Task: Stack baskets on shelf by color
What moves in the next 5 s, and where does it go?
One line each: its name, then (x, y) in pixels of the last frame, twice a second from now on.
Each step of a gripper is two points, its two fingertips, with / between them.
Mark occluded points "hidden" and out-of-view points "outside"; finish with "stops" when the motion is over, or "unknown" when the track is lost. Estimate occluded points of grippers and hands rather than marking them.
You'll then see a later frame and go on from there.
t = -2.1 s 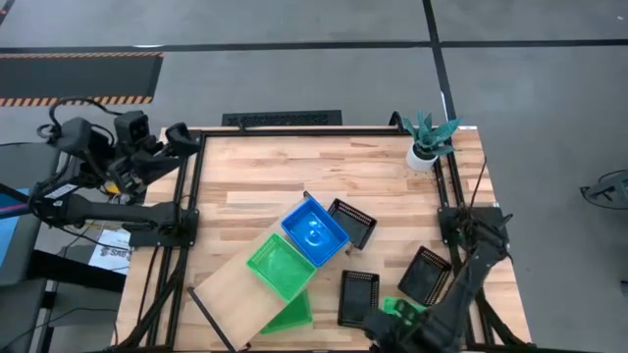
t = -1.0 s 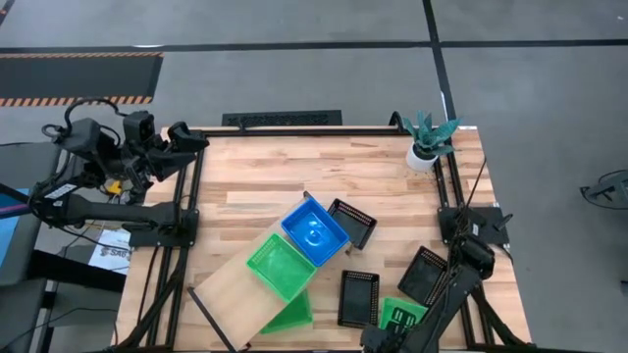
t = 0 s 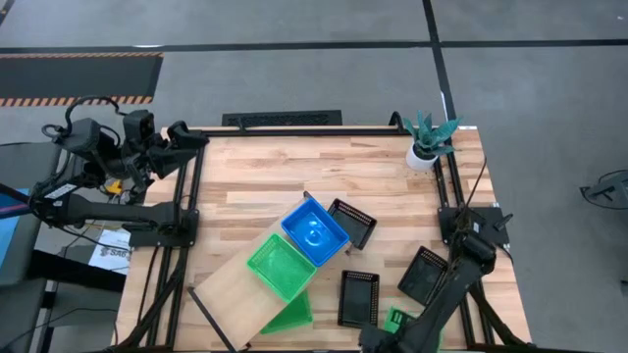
green plastic basket: (411, 333) (350, 291) (321, 299) (296, 263) (294, 257) (283, 262) (277, 265) stops
green plastic basket: (285, 311) (285, 311) (285, 311) (285, 311) (285, 311) (285, 311) (285, 311) (285, 311) (285, 311) (274, 304) (267, 298)
robot's left gripper: (208, 139)/(197, 150) (212, 138)/(203, 146) (213, 138)/(205, 145) (214, 138)/(206, 145) (215, 141)/(209, 148) (215, 141)/(209, 148) (219, 149)/(215, 155) (220, 156)/(219, 163) (220, 163)/(221, 170) stops
robot's right gripper: (388, 351)/(388, 350) (331, 294)/(331, 294) (299, 293)/(299, 292) (277, 267)/(277, 267) (282, 263)/(283, 262) (281, 263)/(283, 257) (284, 271)/(287, 261) (358, 265)/(366, 254) (329, 323)/(333, 311) (301, 341)/(302, 329) (301, 339)/(301, 328)

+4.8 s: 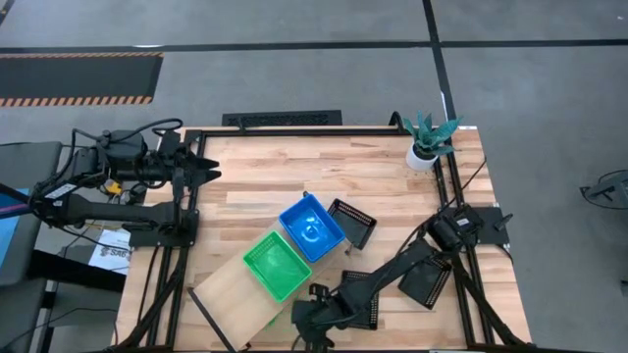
green plastic basket: (267, 298) (267, 298) (267, 298) (267, 298) (267, 298) (267, 298) (267, 298) (267, 298) (269, 306) (274, 325) (278, 307)
robot's left gripper: (219, 164)/(221, 173) (210, 170)/(217, 178) (203, 199)/(204, 200) (204, 207)/(204, 207) (211, 204)/(211, 204) (214, 201)/(215, 203) (213, 196)/(216, 200) stops
robot's right gripper: (303, 336)/(304, 324) (297, 351)/(298, 342) outside/(299, 349) (278, 347)/(281, 339) (276, 349)/(281, 335) (274, 344)/(279, 326) (267, 329)/(274, 308) (264, 326)/(269, 309) (264, 323)/(264, 322) (278, 350)/(278, 350) (304, 346)/(304, 346)

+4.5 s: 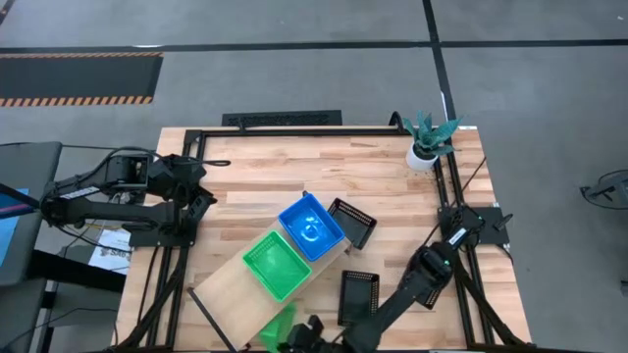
green plastic basket: (274, 325) (278, 307) (283, 290) (287, 273) (277, 265) stops
robot's left gripper: (213, 196)/(216, 200) (214, 196)/(217, 200) (214, 199)/(217, 203) (214, 203)/(217, 206) (216, 200)/(219, 203) (215, 197)/(219, 200) (215, 197)/(219, 200) (215, 197)/(219, 200) (217, 196)/(221, 199) (226, 184)/(229, 186) (227, 181)/(231, 183)
robot's right gripper: (278, 350)/(278, 350) (304, 346)/(304, 346) outside (328, 283)/(328, 283) (311, 269)/(311, 269) (305, 264)/(305, 264) (307, 256)/(307, 256) (310, 258)/(306, 251) (311, 269)/(306, 257) (300, 270)/(303, 262) (290, 273)/(292, 268)

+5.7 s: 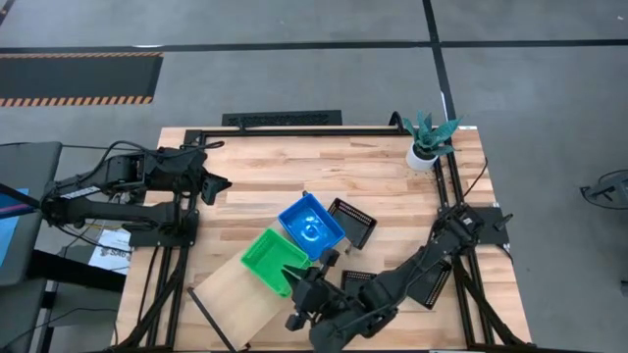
black plastic basket: (359, 299) (359, 299) (359, 299) (359, 299) (359, 299) (359, 299) (359, 299) (358, 301) hidden (267, 320) (257, 288)
robot's left gripper: (227, 180)/(231, 183) (227, 182)/(231, 185) (229, 181)/(233, 185) (238, 175)/(235, 181) (218, 194)/(216, 204) (219, 196)/(219, 207) (220, 195)/(219, 206) (219, 199)/(218, 210) (215, 204)/(213, 215) (192, 187)/(186, 198) (179, 153)/(175, 163)
robot's right gripper: (282, 270)/(285, 265) (281, 280)/(284, 275) (340, 280)/(345, 273) (361, 328)/(371, 313) (347, 335)/(352, 319) (350, 332)/(353, 317) (347, 332)/(351, 319) (345, 336)/(350, 324) (344, 340)/(344, 339) outside (273, 311)/(272, 311)

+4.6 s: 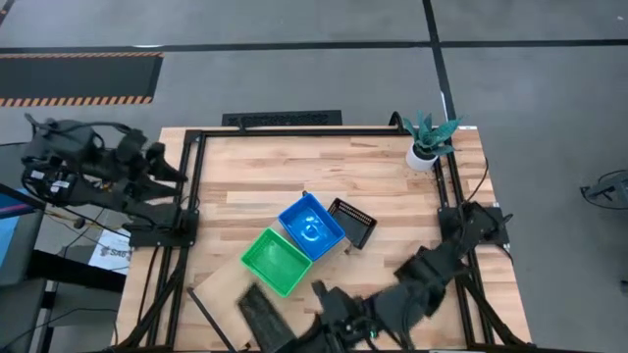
black plastic basket: (267, 320) (255, 280) (248, 280) (243, 291) (237, 302) stops
robot's left gripper: (188, 180)/(181, 192) (180, 149)/(176, 157) (178, 139)/(177, 145) (178, 136)/(177, 142) (178, 137)/(177, 142) (178, 137)/(177, 142) (179, 141)/(178, 146) (179, 142)/(179, 147) (177, 139)/(180, 145) (177, 144)/(180, 150) (176, 147)/(180, 153)
robot's right gripper: outside (274, 304)/(273, 304) (275, 318)/(275, 317) (267, 320)/(266, 320) (257, 330)/(257, 329) (259, 324)/(256, 318) (262, 316)/(256, 300) (342, 224)/(350, 213) (377, 214)/(389, 209) (375, 247)/(373, 235) (371, 239)/(368, 228)

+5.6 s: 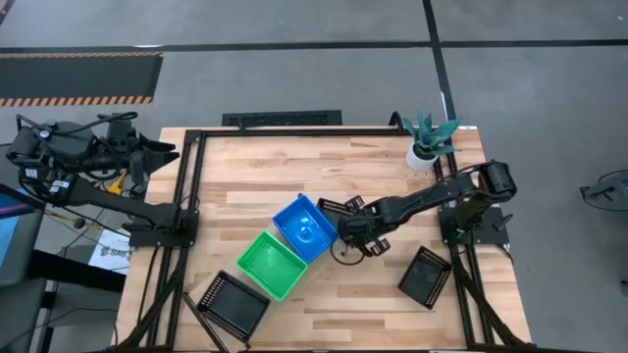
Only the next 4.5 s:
black plastic basket: (337, 219) (358, 204) (366, 167) (282, 227) (234, 298) (230, 311) (233, 304) stops
robot's right gripper: (361, 232)/(356, 223) (368, 226)/(368, 225) (369, 197)/(369, 197) (299, 258)/(299, 257) (256, 337)/(256, 336) (262, 325)/(261, 324) (262, 320)/(258, 316) (261, 314)/(253, 305) (320, 270)/(326, 255) (401, 309)/(410, 299)

